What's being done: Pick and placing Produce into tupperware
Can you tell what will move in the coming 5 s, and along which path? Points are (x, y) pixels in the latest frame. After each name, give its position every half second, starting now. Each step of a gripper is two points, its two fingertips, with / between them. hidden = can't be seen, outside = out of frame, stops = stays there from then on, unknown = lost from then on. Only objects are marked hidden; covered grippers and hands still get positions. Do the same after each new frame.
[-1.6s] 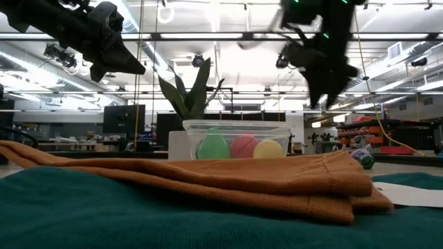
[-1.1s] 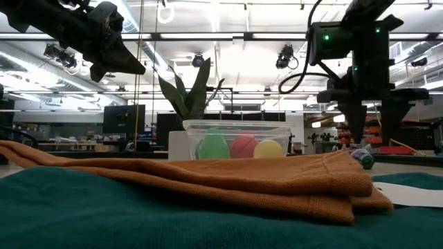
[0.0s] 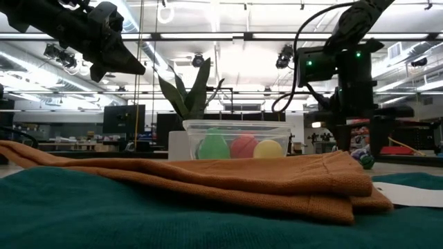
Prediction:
purple toy eggplant: (361, 158) (329, 133) (297, 107) (275, 95) (266, 103) (257, 111) (246, 126) (233, 145) (228, 153) stops
robot's right gripper: (344, 161)/(367, 161) (343, 166)/(357, 166) (306, 136)/(316, 138) (254, 80)/(261, 85) (243, 91)/(250, 98) (237, 114)/(246, 120) (241, 119)/(252, 126) (241, 115)/(255, 124) (264, 87)/(274, 95) (292, 57)/(294, 59) (317, 33)/(317, 33)

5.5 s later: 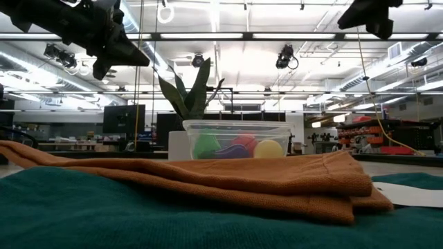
robot's left gripper: (150, 63)/(150, 62) (150, 64)/(150, 62) (149, 65)/(150, 63) (146, 70)/(148, 68) (146, 70)/(147, 68) (146, 70)/(148, 68) (146, 70)/(147, 68) (153, 54)/(153, 53) (136, 40)/(136, 39) (129, 46)/(129, 46) (128, 54)/(127, 54)
robot's right gripper: (339, 27)/(339, 27) (348, 25)/(348, 25) (366, 15)/(366, 15) (352, 24)/(352, 24) (353, 26)/(353, 26) (351, 45)/(351, 45) (352, 65)/(352, 65) (350, 90)/(350, 90) stops

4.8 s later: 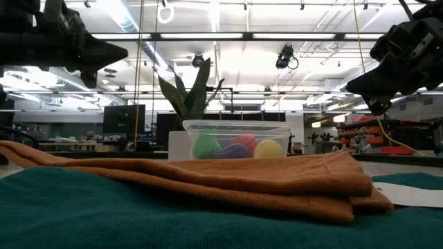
robot's left gripper: (128, 55)/(128, 54) (126, 49)/(125, 48) (123, 35)/(122, 35) (119, 43)/(118, 43) (119, 54)/(118, 53) (120, 59)/(119, 56) stops
robot's right gripper: (346, 89)/(346, 89) (346, 89)/(346, 89) (343, 74)/(343, 74) (342, 70)/(342, 70) stops

